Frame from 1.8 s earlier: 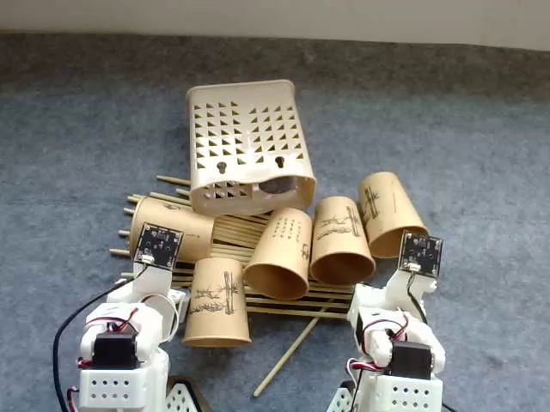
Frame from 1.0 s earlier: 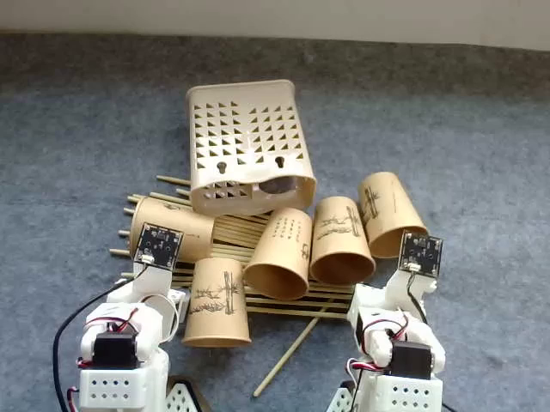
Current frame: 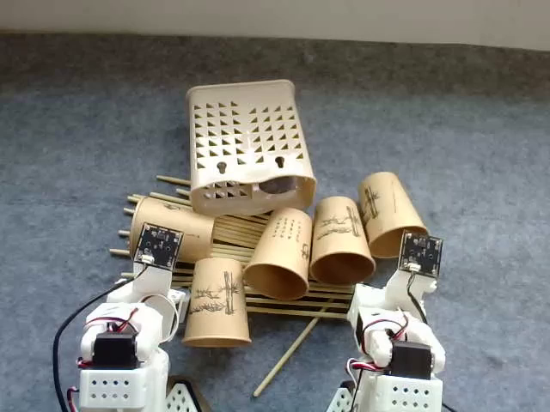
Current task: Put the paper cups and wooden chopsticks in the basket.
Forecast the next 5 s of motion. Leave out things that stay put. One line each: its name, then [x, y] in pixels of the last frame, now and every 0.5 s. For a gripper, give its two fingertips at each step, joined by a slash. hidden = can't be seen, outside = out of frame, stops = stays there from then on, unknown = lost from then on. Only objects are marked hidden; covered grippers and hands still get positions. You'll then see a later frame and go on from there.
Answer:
right gripper: [376, 309]/[384, 311] [378, 300]/[386, 301] [379, 292]/[387, 291] [380, 276]/[388, 274] [379, 256]/[388, 254] [352, 236]/[363, 231] [318, 217]/[334, 207] [290, 199]/[314, 182] [299, 186]/[322, 170] [304, 189]/[328, 175] [310, 184]/[333, 173]

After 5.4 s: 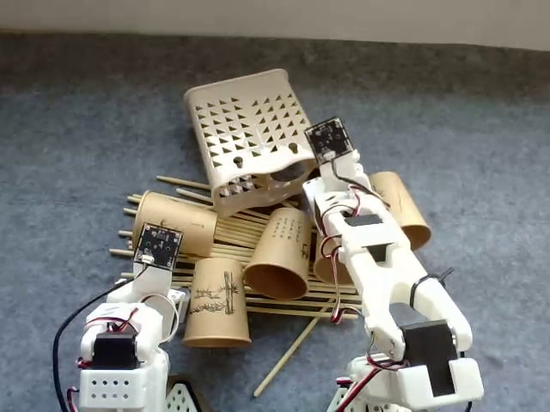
beige plastic basket: [252, 141] [256, 139] [269, 150] [273, 167] [267, 184] [269, 175] [270, 152] [268, 138] [268, 131] stops
right gripper: [315, 177]/[338, 168] [323, 169]/[333, 167] [333, 171]/[341, 169] [336, 176]/[344, 174] [334, 185]/[342, 183] [335, 171]/[343, 170] [334, 146]/[344, 145] [335, 136]/[351, 135] [341, 137]/[366, 135] [351, 176]/[379, 173] [356, 234]/[381, 224]

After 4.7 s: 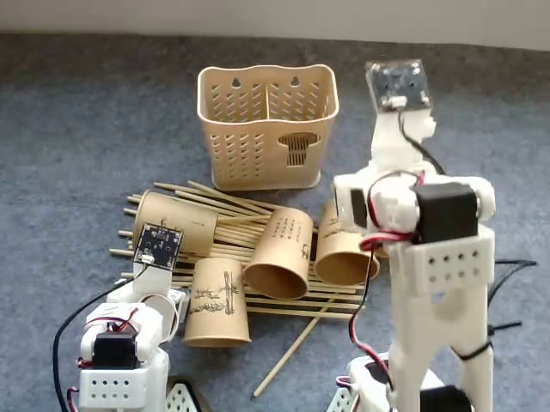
brown paper cup: [345, 240] [345, 240] [345, 240] [337, 241] [332, 233] [338, 207] [338, 157] [313, 125] [299, 113] [307, 96] [309, 102]
brown paper cup: [280, 254] [280, 254] [280, 254] [278, 251] [286, 261] [289, 267] stops
right gripper: [357, 202]/[385, 198] [356, 256]/[379, 241] [354, 264]/[375, 246] [353, 258]/[369, 244] [356, 240]/[365, 232] [368, 215]/[374, 211] [372, 170]/[379, 168] [346, 135]/[354, 134] [331, 120]/[339, 118] [339, 106]/[347, 104] [339, 111]/[347, 109]

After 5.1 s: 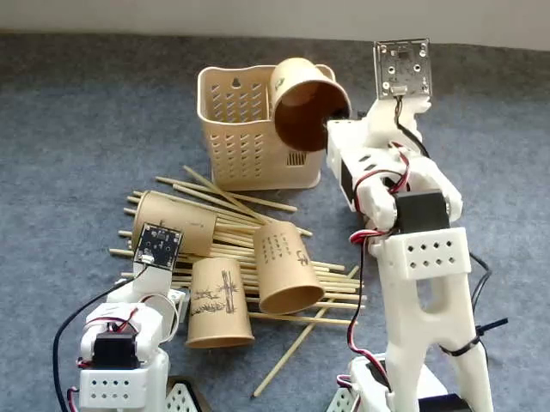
brown paper cup: [308, 105] [308, 90] [307, 90] [306, 82] [305, 68] [303, 89] [298, 89] [309, 86] [313, 91] [301, 96] [299, 102]
right gripper: [339, 113]/[346, 112] [338, 92]/[374, 89] [326, 74]/[361, 72] [317, 59]/[351, 58] [311, 47]/[343, 47] [320, 83]/[338, 82] [327, 93]/[336, 91] [338, 94]/[345, 93] [342, 98]/[349, 97] [327, 89]/[343, 87] [327, 91]/[354, 88]

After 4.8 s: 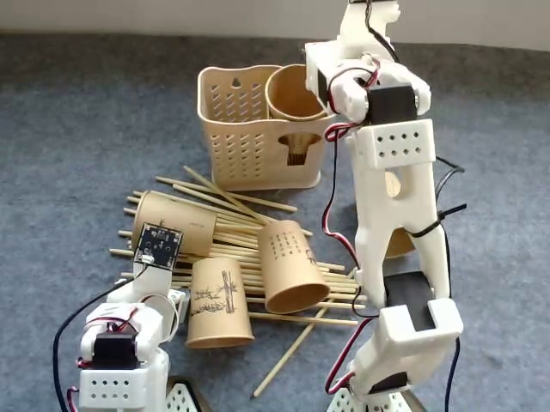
brown paper cup: [392, 215] [392, 215] [392, 215] [392, 215] [392, 215] [392, 215] [392, 215] [389, 215] [381, 216] [375, 220] [373, 236]
right gripper: [321, 77]/[349, 74] [335, 111]/[362, 108] [348, 145]/[376, 142] [358, 181]/[386, 180] [363, 221]/[391, 221] [362, 230]/[391, 230] [362, 239]/[390, 238] [361, 244]/[389, 243] [364, 243]/[391, 242] [371, 247]/[395, 246] [372, 264]/[395, 261]

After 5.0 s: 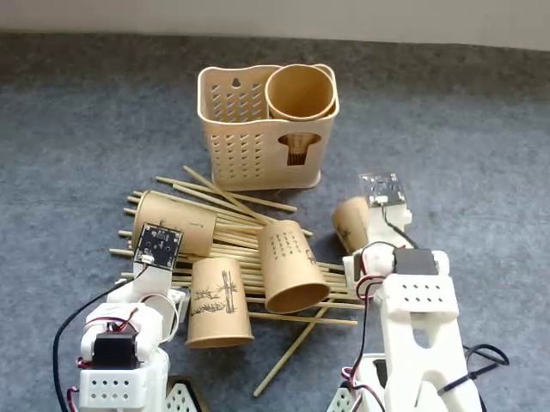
brown paper cup: [373, 236] [380, 250] [388, 263] [394, 272] [395, 273] [392, 265] [390, 248] hidden hidden [388, 199] [397, 137]
right gripper: [372, 264]/[395, 261] [378, 276]/[402, 275] [384, 288]/[408, 289] [389, 296]/[413, 298] [391, 295]/[414, 297] [385, 278]/[403, 278] [381, 254]/[393, 253] [385, 245]/[394, 244] [382, 238]/[390, 237] [375, 205]/[383, 203] [379, 148]/[388, 146]

